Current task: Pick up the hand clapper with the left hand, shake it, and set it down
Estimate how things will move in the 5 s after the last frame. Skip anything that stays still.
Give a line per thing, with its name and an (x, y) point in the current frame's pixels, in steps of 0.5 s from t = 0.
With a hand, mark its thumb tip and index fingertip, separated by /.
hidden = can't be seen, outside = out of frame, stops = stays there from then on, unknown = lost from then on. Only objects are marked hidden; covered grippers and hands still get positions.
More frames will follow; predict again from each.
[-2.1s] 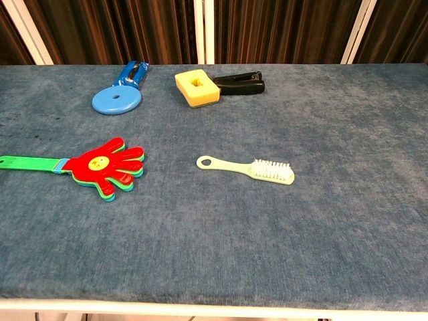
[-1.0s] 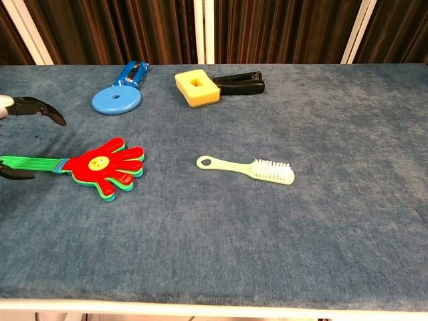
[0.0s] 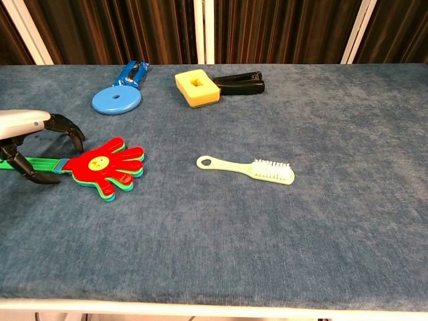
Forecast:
red hand clapper with green handle: (88, 167) (88, 166) (89, 165) (96, 148) (105, 110) (82, 50) (55, 7) hidden hidden hidden (91, 98)
left robot hand: (60, 181)/(81, 151) (63, 174)/(76, 156) (66, 173)/(74, 156) (70, 155)/(77, 137) (76, 121)/(80, 104) (56, 69)/(57, 51) (35, 28)/(32, 11) outside outside outside (42, 61)/(46, 49)

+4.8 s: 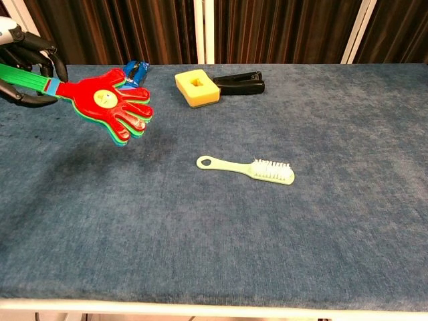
red hand clapper with green handle: (91, 98) hidden hidden (78, 51) (82, 85) hidden hidden (102, 94) (111, 88) hidden (111, 116)
left robot hand: (57, 100)/(66, 82) (20, 4)/(17, 0) (29, 27)/(31, 14) (40, 59)/(46, 42) (47, 84)/(56, 67) outside outside (67, 100)/(75, 81) (48, 57)/(53, 46) (27, 0)/(23, 0) (75, 120)/(84, 102)

